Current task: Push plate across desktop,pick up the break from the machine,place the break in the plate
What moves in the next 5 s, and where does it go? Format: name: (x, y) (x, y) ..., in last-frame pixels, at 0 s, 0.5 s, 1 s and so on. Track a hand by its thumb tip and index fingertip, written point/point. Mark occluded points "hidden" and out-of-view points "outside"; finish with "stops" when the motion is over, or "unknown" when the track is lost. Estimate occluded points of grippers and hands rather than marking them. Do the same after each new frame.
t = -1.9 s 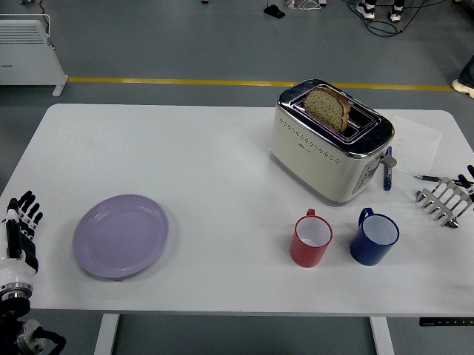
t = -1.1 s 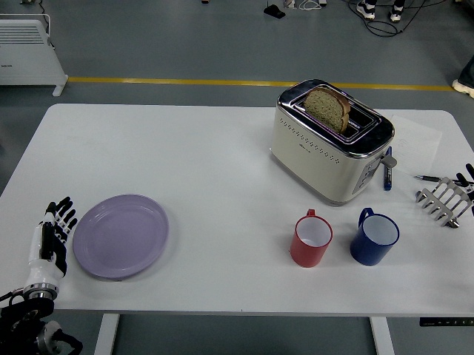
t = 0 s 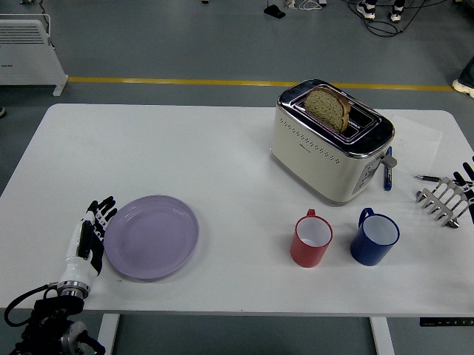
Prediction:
purple plate: (151, 237) (179, 242) (199, 247) (214, 253) (226, 260) (232, 263) stops
left robot hand: (96, 202)/(112, 197) (121, 201)/(139, 197) (144, 198)/(162, 195) (163, 201)/(182, 199) (179, 201)/(198, 201) (169, 194)/(188, 192) (91, 163)/(113, 158) (41, 153)/(67, 143) (40, 161)/(65, 151) (43, 164)/(68, 155) (47, 164)/(72, 155)
right robot hand: (473, 170)/(473, 154) (473, 169)/(473, 153) (473, 169)/(473, 153) (473, 169)/(473, 154) (473, 169)/(473, 154) (473, 161)/(473, 147) (473, 108)/(467, 81) (364, 76)/(379, 42) (319, 88)/(322, 48) (312, 101)/(312, 70) (333, 99)/(340, 78)

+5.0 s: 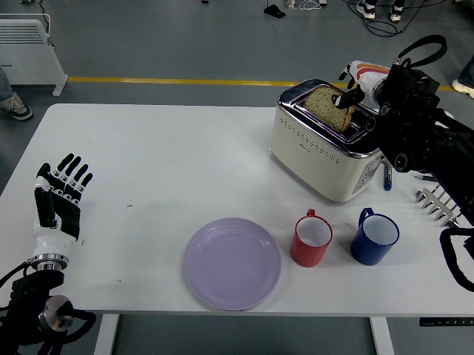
slice of bread: (327, 117) (327, 117) (327, 116) (323, 105) (312, 46) (265, 113) (232, 209) (225, 250) (227, 263) stops
left robot hand: (47, 164)/(72, 155) (46, 166)/(71, 157) (45, 169)/(70, 159) (46, 169)/(71, 160) (45, 172)/(70, 163) (42, 173)/(67, 164) stops
right robot hand: (333, 99)/(340, 78) (328, 103)/(336, 84) (326, 103)/(331, 85) (319, 87)/(321, 72) (308, 22)/(310, 14) (263, 87)/(263, 72) (228, 183)/(226, 167) (223, 225)/(223, 209) (225, 238)/(223, 223) (221, 239)/(215, 225) (215, 229)/(204, 209)

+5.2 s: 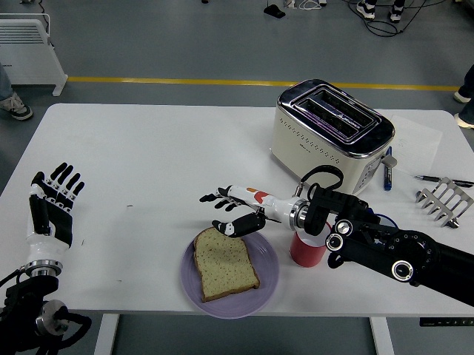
left robot hand: (41, 173)/(65, 163) (42, 172)/(67, 164) (44, 174)/(68, 165) (43, 173)/(67, 164) (37, 169)/(61, 160) (3, 185)/(22, 133) (1, 177)/(24, 133) (20, 161)/(49, 148) (21, 165)/(50, 152) stops
right robot hand: (213, 223)/(201, 200) (191, 147)/(176, 117) (225, 46)/(207, 21) (348, 32)/(332, 15) (473, 74)/(473, 52) (473, 148)/(473, 124) (473, 163)/(473, 138) stops

